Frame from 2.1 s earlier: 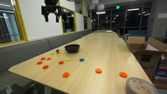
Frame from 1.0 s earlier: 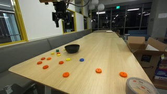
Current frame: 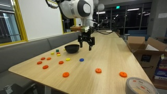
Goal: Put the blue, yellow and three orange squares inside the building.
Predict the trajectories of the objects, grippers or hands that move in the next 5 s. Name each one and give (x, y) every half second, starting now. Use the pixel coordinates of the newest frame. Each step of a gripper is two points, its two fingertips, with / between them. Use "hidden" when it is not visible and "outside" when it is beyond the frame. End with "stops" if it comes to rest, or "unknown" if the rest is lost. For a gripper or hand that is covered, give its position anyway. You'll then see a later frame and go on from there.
gripper: (90, 50)/(82, 48) (92, 55)/(84, 52) (90, 59)/(83, 55) (88, 62)/(81, 58) (86, 63)/(80, 59) (86, 62)/(80, 58) (87, 62)/(81, 58) (85, 61)/(80, 57) (83, 61)/(79, 57) (83, 62)/(79, 58) (83, 61)/(80, 59)

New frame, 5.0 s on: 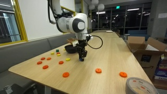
blue disc: (81, 60) (79, 53) (74, 43) (72, 41) (72, 42) hidden hidden hidden hidden hidden hidden
gripper: (83, 61)/(80, 59) (81, 55)/(78, 53) (76, 44)/(73, 43) (73, 41)/(70, 40) (73, 43)/(70, 42) (76, 45)/(70, 43) (76, 49)/(69, 47) (72, 56)/(63, 54) (71, 58)/(63, 55) (73, 59)/(65, 57) (72, 60)/(65, 58)

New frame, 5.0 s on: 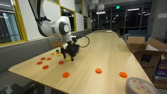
yellow disc: (68, 60) (68, 60) (68, 60) (68, 59) (70, 50) (71, 42) (72, 41) (72, 41) hidden hidden hidden
gripper: (72, 60)/(65, 58) (72, 60)/(65, 58) (72, 61)/(66, 59) (71, 60)/(68, 59) (72, 51)/(69, 50) (73, 41)/(70, 41) (74, 41)/(71, 40) (76, 44)/(72, 42) (77, 48)/(71, 45) (70, 53)/(64, 51) (66, 59)/(60, 56)

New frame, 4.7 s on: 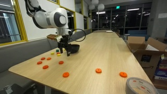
orange disc: (61, 62) (61, 62) (61, 62) (61, 62) (61, 63) (62, 63) (64, 59) (67, 46) (70, 39) (72, 40) hidden
gripper: (69, 56)/(62, 53) (65, 61)/(59, 58) (65, 65)/(58, 61) (64, 65)/(57, 61) (64, 64)/(58, 60) (65, 64)/(61, 62) (66, 61)/(63, 60) (70, 45)/(67, 45) (72, 39)/(69, 39) (73, 41)/(71, 40) (76, 45)/(73, 44)

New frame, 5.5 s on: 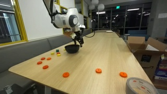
orange disc: (98, 70) (98, 70) (98, 70) (98, 70) (98, 70) (98, 70) (98, 70) (98, 70) (98, 70) (97, 66) (96, 62)
gripper: (81, 47)/(76, 44) (92, 49)/(86, 45) (98, 63)/(93, 56) (100, 73)/(97, 64) (99, 77)/(96, 67) (100, 77)/(96, 68) (101, 76)/(97, 67) (101, 75)/(96, 67) (101, 75)/(96, 67) (99, 72)/(97, 68) (98, 64)/(95, 61)

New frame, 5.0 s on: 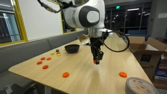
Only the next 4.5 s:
orange disc: (96, 62) (87, 49) (82, 45) (78, 42) (74, 43) (73, 44) hidden hidden hidden hidden
gripper: (98, 64)/(95, 61) (88, 50)/(86, 48) (81, 44)/(79, 43) (79, 43)/(77, 41) (74, 44)/(72, 42) (75, 46)/(71, 43) (77, 46)/(71, 43) (87, 47)/(81, 44) (103, 57)/(97, 51) (116, 64)/(109, 56)

